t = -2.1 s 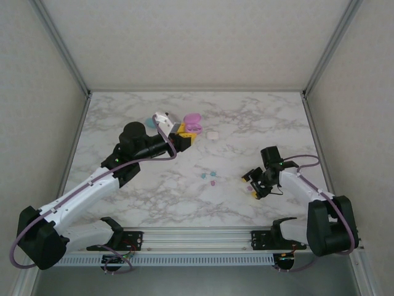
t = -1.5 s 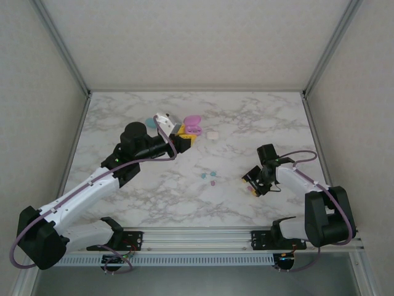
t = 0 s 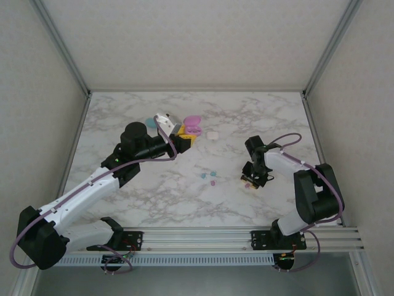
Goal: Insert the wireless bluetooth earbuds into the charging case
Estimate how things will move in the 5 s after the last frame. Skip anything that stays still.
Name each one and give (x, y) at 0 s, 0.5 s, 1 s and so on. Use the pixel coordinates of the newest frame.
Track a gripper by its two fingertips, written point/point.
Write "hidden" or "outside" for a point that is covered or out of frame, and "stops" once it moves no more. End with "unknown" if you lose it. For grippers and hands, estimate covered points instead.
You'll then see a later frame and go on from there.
pink earbud: (247, 186) (245, 180) (242, 174) (234, 161) (218, 138) (212, 131) (208, 128) (199, 126) hidden hidden hidden
robot's right gripper: (244, 182)/(249, 185) (244, 184)/(249, 186) (245, 185)/(248, 187) (226, 143)/(229, 144) (214, 132)/(215, 133) (211, 128)/(212, 130) (206, 126)/(207, 127) (198, 123)/(199, 124) (194, 124)/(196, 125) stops

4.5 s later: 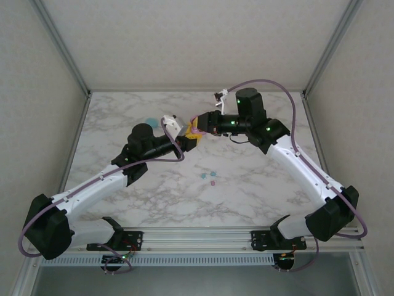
pink charging case: (199, 125) (192, 122) (184, 119) (178, 117) (173, 118) (170, 118) stops
robot's left gripper: (196, 128)/(200, 133) (195, 127)/(199, 133) (190, 122)/(194, 128) (172, 121)/(179, 126) (168, 122)/(174, 126) (167, 123)/(173, 127) stops
robot's right gripper: (192, 125)/(195, 126) (194, 124)/(198, 125) (202, 124)/(210, 126) (225, 155)/(233, 158) (210, 170)/(216, 171) (207, 177)/(211, 178) (210, 181)/(214, 181) (213, 186)/(218, 186) (207, 180)/(211, 180) (207, 183)/(212, 182) (211, 186)/(216, 185)

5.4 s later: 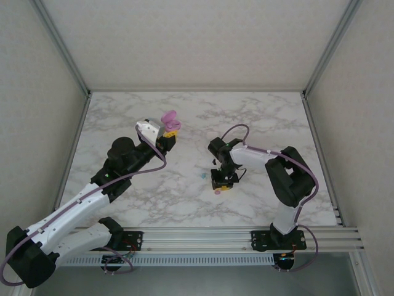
pink charging case: (171, 121) (171, 121) (169, 121) (166, 121) (164, 121) (165, 122) (166, 122) (166, 122) (169, 123) (181, 128) (195, 134)
pink earbud: (217, 192) (217, 192) (217, 192) (217, 192) hidden hidden hidden (226, 188) (227, 188) hidden (201, 136)
robot's left gripper: (168, 126)/(174, 129) (168, 126)/(174, 129) (167, 126)/(174, 129) (162, 126)/(169, 129) (161, 126)/(168, 130) (162, 126)/(168, 130) (163, 127)/(169, 130) (163, 127)/(169, 130) (163, 127)/(170, 131) (178, 133)/(183, 137) (191, 137)/(195, 143)
robot's right gripper: (215, 190)/(220, 190) (219, 190)/(223, 191) (216, 184)/(224, 183) (209, 195)/(214, 189) (210, 196)/(213, 190) (213, 194)/(215, 190) (220, 189)/(223, 187) (220, 190)/(224, 187) (222, 189)/(225, 187) (212, 153)/(215, 152) (200, 135)/(202, 135)

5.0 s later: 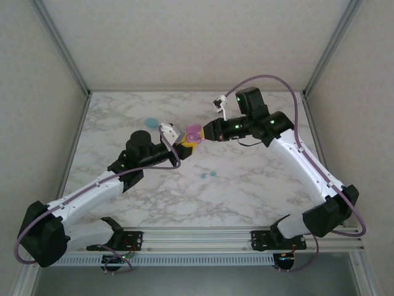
pink charging case: (195, 134) (196, 135) (197, 133) (197, 131) (197, 130) (198, 129) (197, 128) (196, 127) (196, 126) (200, 123) (214, 131)
robot's left gripper: (191, 137)/(195, 143) (194, 137)/(197, 143) (194, 135)/(198, 141) (195, 134)/(198, 140) (195, 133)/(198, 139) (195, 131)/(198, 137) (195, 132)/(198, 138) (193, 128)/(197, 134) (193, 124)/(197, 130) (194, 123)/(198, 128) (184, 123)/(195, 135)
robot's right gripper: (200, 135)/(202, 135) (199, 131)/(201, 131) (200, 130)/(201, 130) (199, 129)/(201, 129) (200, 128)/(204, 129) (202, 126)/(208, 126) (201, 111)/(209, 113) (199, 125)/(206, 128) (196, 122)/(199, 128) (197, 122)/(198, 125) (224, 123)/(225, 126)

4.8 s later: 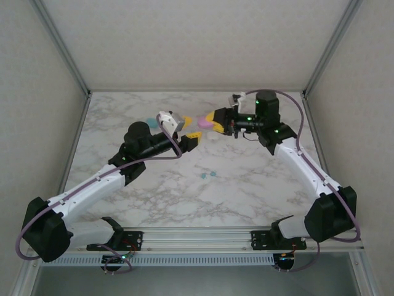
pink charging case: (206, 123) (226, 143) (229, 148) stops
blue charging case: (151, 123) (151, 123) hidden (151, 123) (151, 123) (151, 123) (152, 124) (151, 127) (153, 137) (166, 164) (174, 172)
robot's left gripper: (191, 121)/(200, 132) (160, 122)/(175, 127) (142, 124)/(159, 121) (140, 124)/(155, 119) (142, 126)/(156, 119) (144, 126)/(157, 118) (148, 128)/(158, 122) (148, 128)/(156, 123) (149, 137)/(155, 133) (163, 167)/(170, 163) (171, 174)/(179, 169)
robot's right gripper: (207, 120)/(208, 123) (230, 141)/(232, 145) (228, 144)/(230, 147) (229, 146)/(234, 152) (233, 143)/(242, 150) (238, 140)/(248, 147) (240, 144)/(249, 151) (240, 147)/(250, 154) stops

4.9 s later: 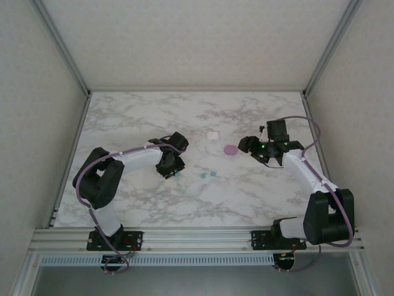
blue charging case: (174, 173) (174, 171) (174, 170) (174, 168) (177, 165) (179, 161) (189, 153) (197, 145) (199, 140) (200, 134) (201, 133)
robot's left gripper: (171, 174)/(178, 170) (167, 174)/(182, 164) (124, 159)/(141, 143) (107, 161)/(126, 145) (106, 161)/(126, 147) (115, 157)/(135, 146) (159, 131)/(172, 127) (186, 140)/(195, 139) (195, 137)/(197, 137) (197, 131)/(199, 130) (197, 131)/(200, 129)
robot's right gripper: (238, 147)/(248, 153) (228, 151)/(238, 155) (189, 165)/(199, 161) (173, 177)/(181, 168) (168, 176)/(175, 167) (173, 178)/(177, 171) (191, 155)/(193, 146) (191, 149)/(194, 140) (192, 145)/(195, 136) (199, 144)/(204, 130) (199, 143)/(203, 130)

